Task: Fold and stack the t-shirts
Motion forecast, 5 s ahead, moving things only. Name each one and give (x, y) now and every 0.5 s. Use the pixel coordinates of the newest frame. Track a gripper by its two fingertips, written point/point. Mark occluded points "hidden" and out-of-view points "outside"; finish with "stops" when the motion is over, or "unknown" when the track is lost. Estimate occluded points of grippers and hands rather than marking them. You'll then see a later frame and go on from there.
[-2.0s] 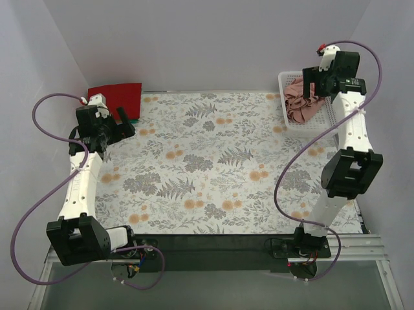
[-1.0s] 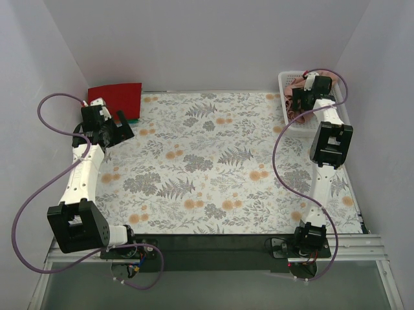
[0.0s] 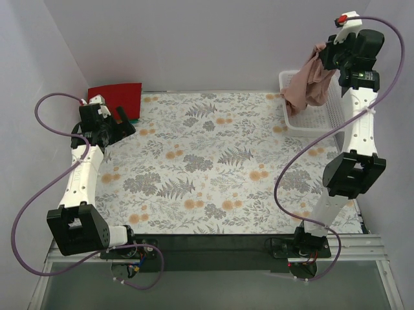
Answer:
pink t-shirt: (309, 82) (280, 70) (205, 156) (201, 174) (201, 174) (205, 171) (203, 164) (194, 168) stops
robot's left gripper: (123, 140)/(132, 120) (122, 130)/(131, 110) (124, 128)/(135, 110) (156, 172)/(170, 167) (167, 187)/(179, 187) (166, 182)/(166, 182) (148, 171)/(148, 171) (131, 167)/(131, 167) (140, 147)/(153, 146) (182, 168)/(193, 170) (174, 172)/(186, 173)
robot's right gripper: (322, 52)/(323, 51) (293, 30)/(294, 29) (218, 119)/(231, 98) (232, 153)/(243, 142) (219, 170)/(226, 164) (230, 160)/(230, 160) (251, 159)/(251, 159) (252, 174)/(253, 174) (252, 182)/(256, 179) (233, 194)/(237, 188) (234, 194)/(236, 190)

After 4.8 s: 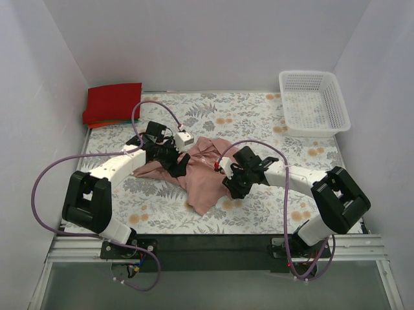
pink t-shirt: (194, 168) (194, 168) (194, 168) (194, 168) (195, 168) (195, 168) (195, 168) (195, 168) (196, 167) (191, 152) (194, 125)
robot's left gripper: (179, 171)/(191, 172) (163, 175)/(174, 175) (166, 173)/(177, 173) (167, 170)/(179, 170) (186, 168)/(193, 176) (221, 192)/(219, 201) (228, 193)/(226, 201) (226, 196)/(225, 201) (225, 191)/(225, 191) (153, 102)/(153, 102) (95, 68)/(95, 68)
robot's right gripper: (232, 197)/(235, 191) (247, 192)/(250, 186) (239, 198)/(242, 191) (238, 195)/(238, 193) (254, 182)/(254, 182) (259, 185)/(259, 185) (261, 184)/(261, 184) (261, 184)/(261, 184) (262, 184)/(262, 184) (279, 134)/(279, 134) (305, 83)/(305, 83)

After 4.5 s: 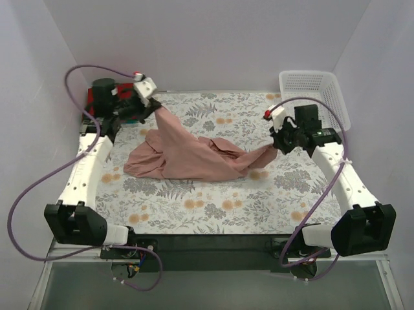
pink t-shirt: (191, 154) (194, 127) (197, 101) (203, 119) (207, 151) (211, 169) (212, 167) (212, 168) (212, 168) (203, 166) (197, 165)
robot's left gripper: (166, 110)/(166, 110) (98, 71)/(98, 71) (64, 47)/(64, 47) (15, 37)/(15, 37) (91, 64)/(91, 64) (156, 97)/(156, 97) (158, 84)/(168, 81) (152, 129)/(161, 126) (151, 191)/(158, 188) (132, 183)/(138, 180) (125, 169)/(134, 165)
robot's right gripper: (274, 145)/(274, 145) (302, 87)/(302, 87) (337, 58)/(337, 58) (408, 42)/(408, 42) (306, 78)/(306, 78) (273, 103)/(273, 103) (268, 99)/(284, 87) (270, 133)/(284, 118) (276, 178)/(284, 167) (276, 195)/(281, 185) (268, 190)/(273, 180)

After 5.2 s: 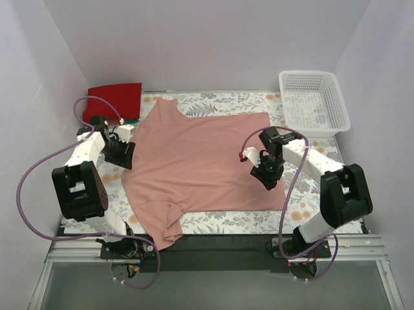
pink t-shirt: (197, 165) (198, 172) stops
robot's left gripper: (127, 170)/(136, 167) (133, 191)/(137, 190) (129, 169)/(136, 167) (148, 119)/(155, 116) (155, 117)/(163, 113) (157, 115)/(165, 110) (158, 106)/(165, 101) (167, 108)/(174, 104) (163, 102)/(169, 99) (167, 103)/(167, 103) (164, 96)/(164, 96)
robot's right gripper: (267, 189)/(271, 181) (273, 202)/(275, 196) (262, 176)/(267, 168) (263, 120)/(265, 118) (265, 119)/(272, 116) (266, 122)/(273, 120) (267, 120)/(269, 120) (267, 120)/(267, 120) (267, 120)/(267, 120) (267, 120)/(267, 120) (268, 115)/(268, 115)

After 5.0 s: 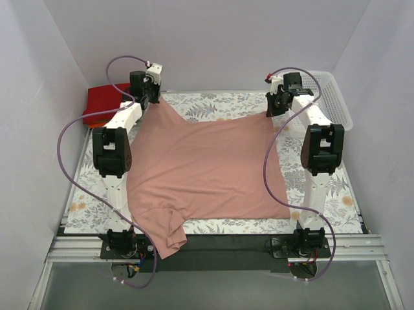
pink t-shirt: (199, 171) (199, 172) (199, 179) (199, 185) stops
robot's left gripper: (164, 94)/(164, 94) (158, 103)/(158, 103) (150, 119)/(150, 119) (150, 155)/(150, 155) (149, 170)/(149, 170) (152, 169)/(159, 168) (160, 161)/(167, 157) (165, 160)/(168, 158) (169, 159)/(169, 159) (172, 162)/(172, 162) (173, 164)/(173, 164)
robot's right gripper: (268, 114)/(268, 114) (269, 119)/(269, 119) (272, 126)/(272, 126) (273, 141)/(273, 141) (273, 147)/(273, 147) (272, 146)/(280, 139) (265, 157)/(271, 152) (266, 157)/(272, 152) (266, 143)/(272, 138) (266, 149)/(273, 143) (269, 150)/(271, 149)

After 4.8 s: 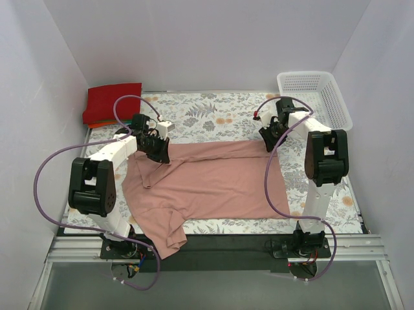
pink t-shirt: (199, 187) (199, 187) (199, 188) (199, 188) (199, 188) (199, 188) (200, 188) (200, 180) (202, 162) stops
robot's left gripper: (173, 163)/(173, 163) (171, 168)/(171, 168) (171, 185)/(171, 185) (167, 178)/(172, 177) (162, 173)/(166, 172) (166, 193)/(170, 192) (148, 158)/(153, 154) (148, 161)/(152, 157) (148, 138)/(153, 135) (143, 160)/(153, 156) (142, 190)/(152, 188)
robot's right gripper: (268, 150)/(271, 148) (272, 151)/(272, 151) (274, 160)/(274, 160) (271, 159)/(274, 155) (263, 156)/(266, 153) (263, 158)/(266, 155) (261, 155)/(264, 152) (262, 153)/(265, 152) (258, 132)/(265, 128) (265, 154)/(271, 147) (275, 190)/(278, 185)

